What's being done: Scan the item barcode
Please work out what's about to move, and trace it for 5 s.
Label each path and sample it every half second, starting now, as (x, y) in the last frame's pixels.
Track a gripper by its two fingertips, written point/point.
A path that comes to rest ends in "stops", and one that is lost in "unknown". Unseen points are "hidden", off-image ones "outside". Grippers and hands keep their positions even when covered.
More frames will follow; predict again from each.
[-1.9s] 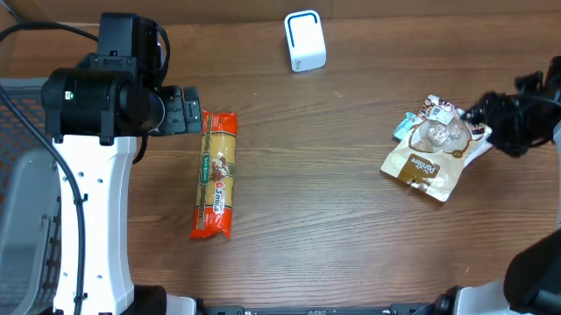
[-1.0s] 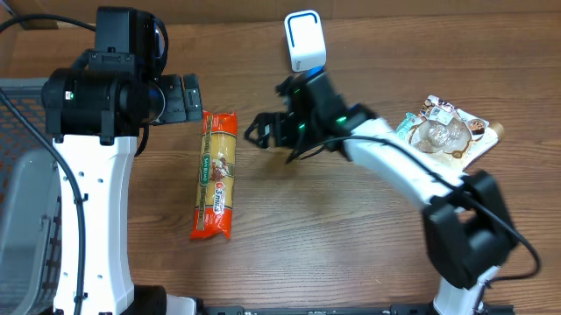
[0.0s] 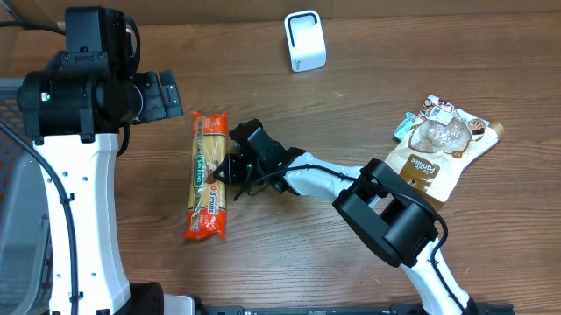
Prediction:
orange-ended spaghetti packet: (208, 175) (231, 173) (319, 167) (317, 178) (309, 186) (309, 186) (308, 186) (305, 187) (301, 188) (307, 184) (326, 171)
robot's right gripper: (218, 177)/(222, 177) (239, 171)/(239, 171) (341, 163)/(341, 163) (288, 207)/(305, 193) (275, 196)/(302, 177) (317, 158)/(342, 152) (315, 183)/(328, 179) (306, 185)/(329, 178) (303, 194)/(314, 192) (310, 189)/(311, 189) (320, 179)/(330, 174)

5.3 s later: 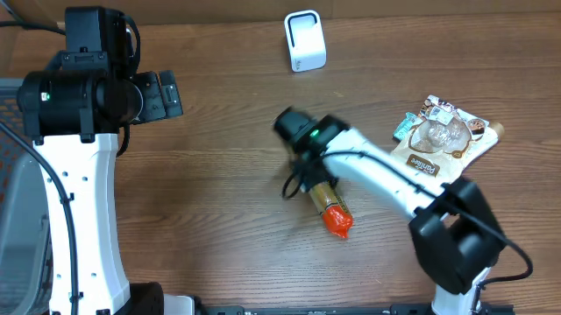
orange-ended spaghetti packet: (315, 178) (314, 176) (314, 175) (322, 129) (330, 84) hidden (337, 21) (330, 23) (338, 23) (342, 24) (350, 45)
robot's right gripper: (310, 181)/(340, 165) (304, 194)/(335, 180) (315, 191)/(319, 189) (304, 159)/(308, 159) (307, 127)/(311, 127) (346, 40)/(352, 37) (345, 15)/(349, 11) (339, 25)/(342, 21) (357, 22)/(359, 18) (355, 26)/(358, 22) (347, 52)/(351, 48)

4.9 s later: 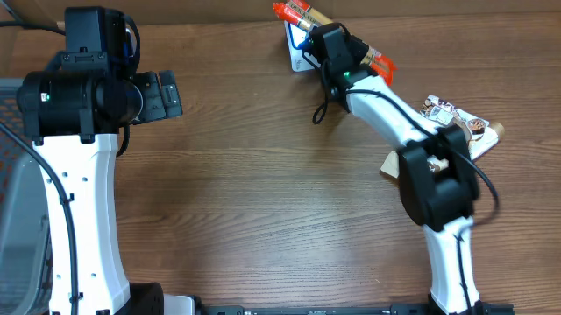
orange-ended spaghetti packet: (335, 39) (413, 70) (461, 120) (438, 138) stops
robot's right gripper: (350, 50)/(353, 46) (405, 83)/(411, 83) (448, 132)/(452, 135) (431, 146)/(442, 152) (468, 97)/(488, 108) (418, 107)/(436, 110) (394, 113)/(413, 111) (403, 124)/(432, 114) (399, 134)/(443, 116) (406, 129)/(453, 113) (431, 101)/(490, 88)

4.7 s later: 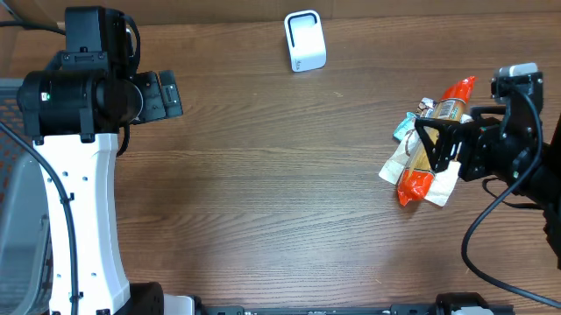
robot's left gripper: (113, 109)/(170, 97) (114, 109)/(170, 97) (113, 109)/(170, 97) (113, 109)/(170, 97) (113, 109)/(170, 97) (113, 109)/(170, 97) (111, 101)/(169, 89) (146, 171)/(195, 166) (159, 186)/(206, 184) stops
robot's right gripper: (417, 122)/(470, 111) (432, 92)/(495, 72) (411, 166)/(465, 148) (385, 195)/(428, 174) stops

